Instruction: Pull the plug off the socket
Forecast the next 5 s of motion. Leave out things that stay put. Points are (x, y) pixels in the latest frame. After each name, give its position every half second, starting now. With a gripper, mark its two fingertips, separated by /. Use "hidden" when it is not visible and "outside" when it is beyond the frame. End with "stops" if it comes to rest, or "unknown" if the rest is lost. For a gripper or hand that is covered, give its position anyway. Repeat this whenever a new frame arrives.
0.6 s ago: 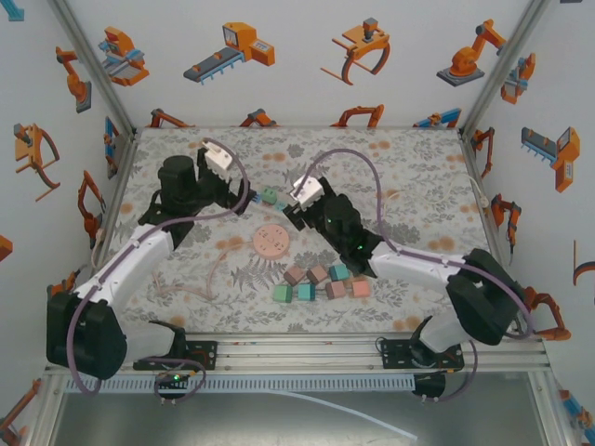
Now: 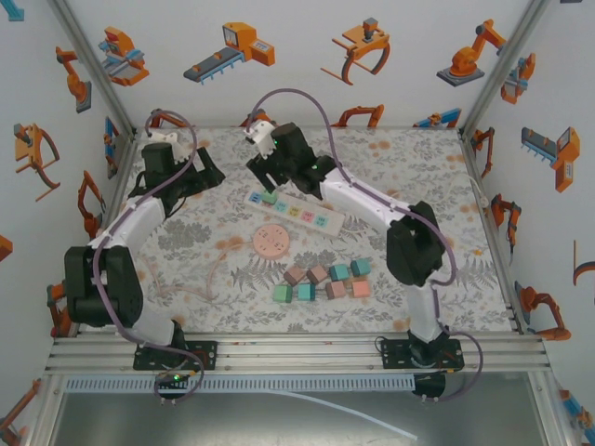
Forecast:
green cube plug: (270, 196) (269, 196) (268, 196) (267, 196) (266, 195) (265, 194) (264, 178) (283, 172) (288, 202) (276, 249) (273, 269)
robot's left gripper: (191, 172)/(217, 163) (217, 192)/(238, 178) (226, 200)/(250, 190) (231, 197)/(250, 189) (235, 197)/(250, 190) (233, 198)/(249, 191) (232, 198)/(247, 190) (227, 179)/(243, 173) (245, 170)/(260, 181) (250, 185)/(260, 213) (250, 205)/(253, 239)
robot's right gripper: (254, 166)/(270, 150) (257, 189)/(268, 178) (254, 192)/(261, 184) (252, 192)/(258, 184) (251, 192)/(257, 185) (251, 191)/(257, 184) (247, 167)/(253, 159) (271, 157)/(280, 151) (303, 189)/(311, 188) (278, 235)/(284, 235) (270, 253)/(276, 254)

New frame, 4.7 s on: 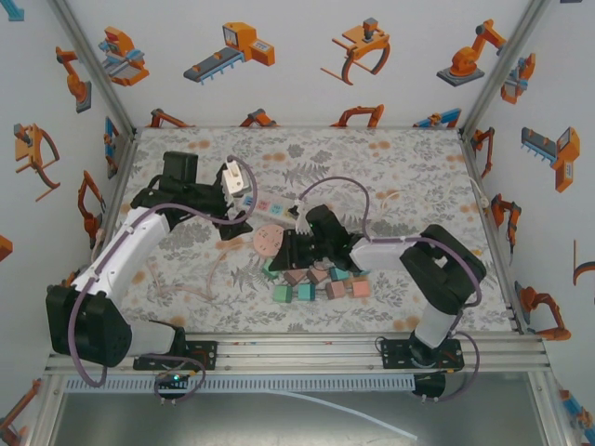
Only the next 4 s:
robot's left gripper: (249, 189)/(258, 221) (251, 214)/(250, 248) (252, 216)/(250, 250) (250, 199)/(253, 234) (218, 165)/(245, 184) (150, 212)/(183, 201) (144, 235)/(177, 225) (155, 221)/(187, 214) (161, 213)/(192, 207)
robot's right gripper: (270, 252)/(276, 252) (271, 254)/(277, 255) (273, 252)/(283, 252) (286, 223)/(298, 219) (367, 201)/(395, 197) (417, 218)/(448, 225) (411, 206)/(441, 212) stops

